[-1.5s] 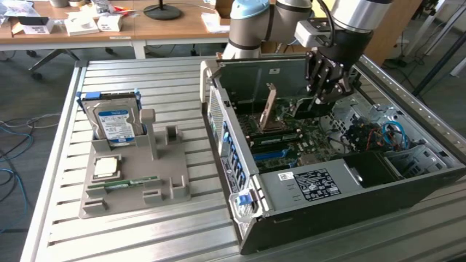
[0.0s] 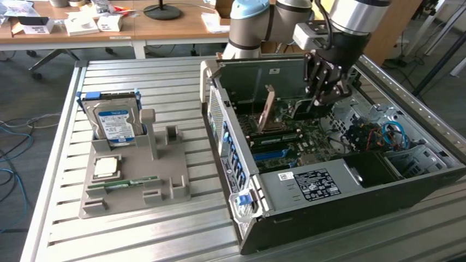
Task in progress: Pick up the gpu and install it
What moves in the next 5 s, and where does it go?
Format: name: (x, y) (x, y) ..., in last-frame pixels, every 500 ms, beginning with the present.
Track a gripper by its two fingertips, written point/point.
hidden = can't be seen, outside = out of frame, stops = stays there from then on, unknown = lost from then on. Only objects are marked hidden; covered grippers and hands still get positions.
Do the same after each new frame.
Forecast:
graphics card with metal bracket: (296, 109) (296, 110) (296, 110) (295, 111) (295, 111) (294, 112) (293, 112) (293, 112) (292, 113) (291, 115) (289, 117)
gripper: (308, 104)/(312, 109) (307, 106)/(311, 111) (307, 106)/(310, 112) (307, 106)/(310, 112) (307, 107)/(310, 112) (307, 107)/(310, 113) (305, 107)/(309, 113) (304, 108)/(307, 113) (304, 108)/(307, 113) (303, 110)/(306, 115) (301, 112)/(305, 118)

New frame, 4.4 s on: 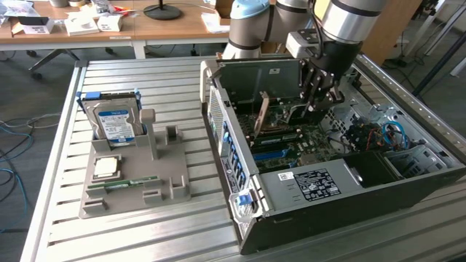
graphics card with metal bracket: (291, 114) (289, 117) (288, 120) (286, 122) (285, 124) (284, 126) (283, 128) (282, 129) (281, 130) stops
gripper: (303, 109)/(306, 115) (302, 112)/(305, 117) (300, 114)/(303, 120) (299, 117)/(302, 122) (298, 119)/(301, 124) (297, 121)/(300, 126) (296, 122)/(299, 128) (295, 124)/(298, 129) (293, 125)/(296, 130) stops

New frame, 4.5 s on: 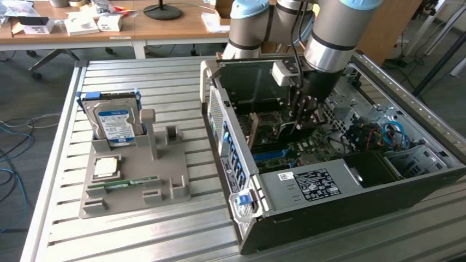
gripper: (292, 126)/(295, 132) (292, 127)/(295, 133) (291, 128)/(294, 133) (291, 128)/(294, 133) (290, 128)/(293, 134) (289, 128)/(292, 134) (290, 130)/(293, 136) (290, 131)/(293, 136) (289, 132)/(292, 137) (289, 133)/(292, 138) (285, 133)/(288, 139)

